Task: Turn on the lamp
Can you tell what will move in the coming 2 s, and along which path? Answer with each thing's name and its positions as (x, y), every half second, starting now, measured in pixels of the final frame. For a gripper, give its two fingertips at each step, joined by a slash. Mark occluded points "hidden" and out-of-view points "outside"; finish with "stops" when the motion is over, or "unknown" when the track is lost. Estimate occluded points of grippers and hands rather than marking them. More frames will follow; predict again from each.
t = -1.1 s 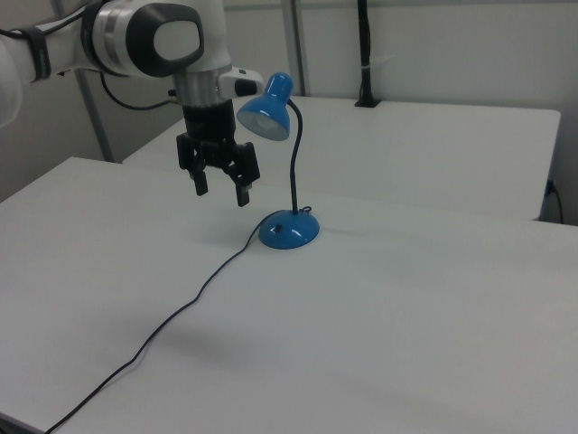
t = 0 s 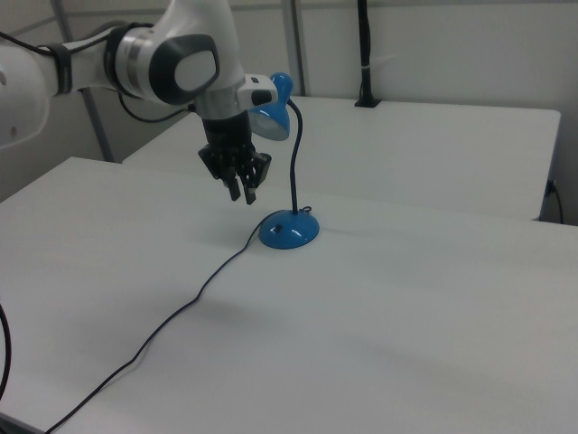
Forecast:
gripper: (253, 202)/(238, 199) (274, 206)/(274, 206) (280, 223)/(280, 223) (282, 224)/(282, 224) (280, 213)/(279, 213)

